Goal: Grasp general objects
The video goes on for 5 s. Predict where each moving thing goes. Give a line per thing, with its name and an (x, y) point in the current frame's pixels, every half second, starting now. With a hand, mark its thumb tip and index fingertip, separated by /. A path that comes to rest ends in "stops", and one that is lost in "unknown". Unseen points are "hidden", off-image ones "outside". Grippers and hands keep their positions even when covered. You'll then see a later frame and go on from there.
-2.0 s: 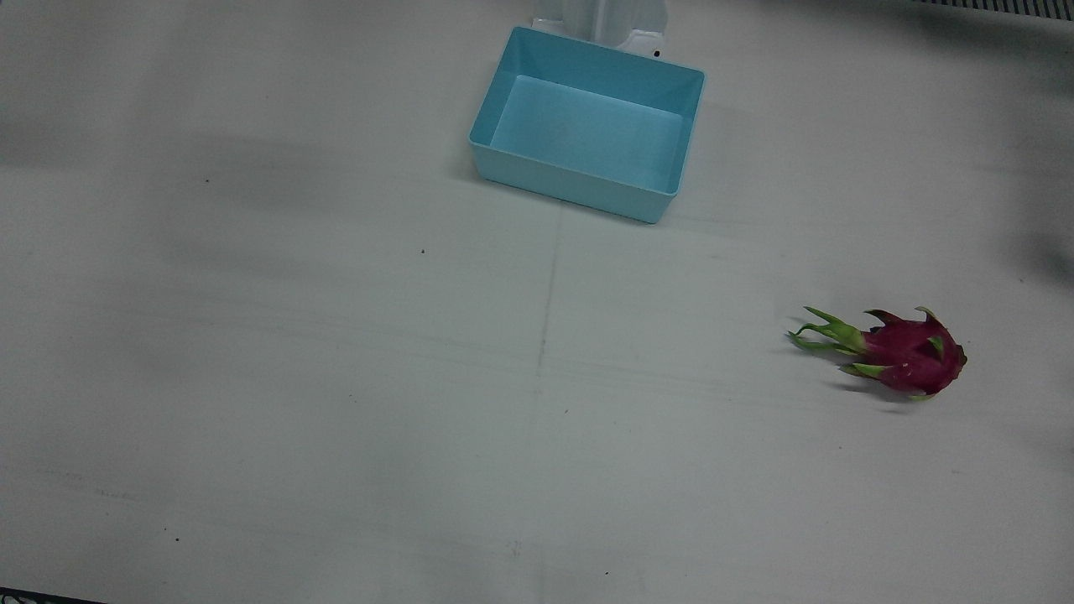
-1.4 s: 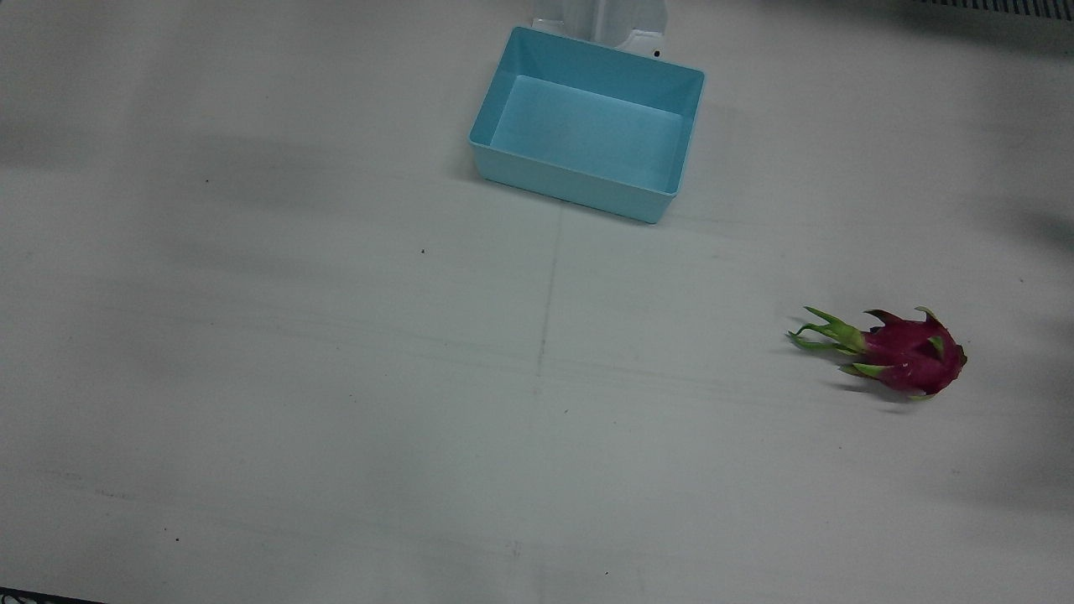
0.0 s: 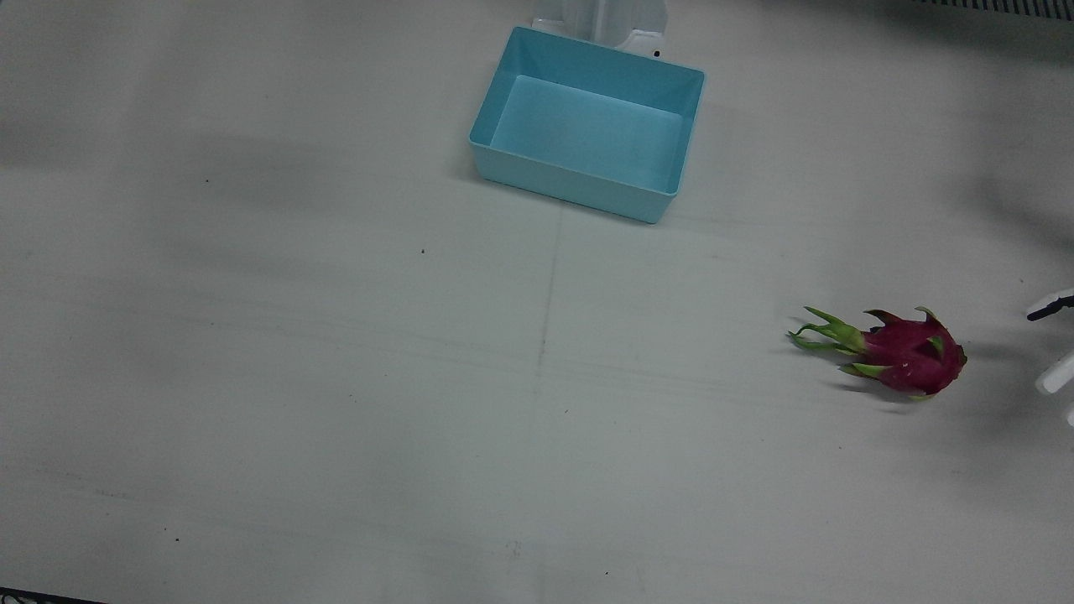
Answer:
pink dragon fruit: (896, 352) (896, 352) (896, 352) (894, 354) (891, 355) (889, 357) (888, 357) (888, 356) (881, 344) (873, 331) (866, 313)
white five-fingered robot hand: (1029, 315)/(1040, 388) (993, 323)/(986, 400) (958, 330)/(931, 413) (944, 323)/(908, 413) (935, 312)/(896, 408) (927, 300)/(883, 404) (925, 308)/(885, 403) (926, 324)/(893, 404) (919, 310)/(890, 394) (911, 292)/(885, 383) (902, 270)/(878, 367)

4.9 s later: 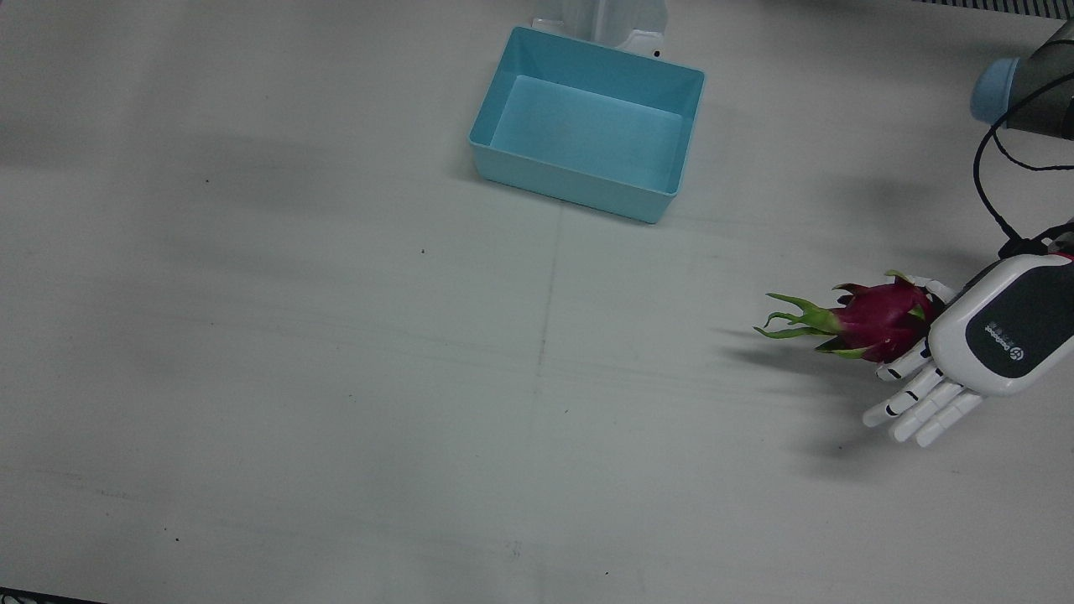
pink dragon fruit: (868, 320) (863, 287) (862, 250) (860, 208) (857, 167) (854, 126) (795, 76) (732, 29) (680, 29) (638, 43) (609, 74)
white five-fingered robot hand: (905, 279)/(881, 374) (893, 241)/(868, 342) (891, 202)/(857, 306) (895, 163)/(848, 266) (897, 124)/(841, 226) (899, 86)/(833, 186) (844, 47)/(767, 133) (784, 11)/(697, 84) (731, 7)/(647, 87) (706, 4)/(614, 93) (716, 2)/(604, 101)

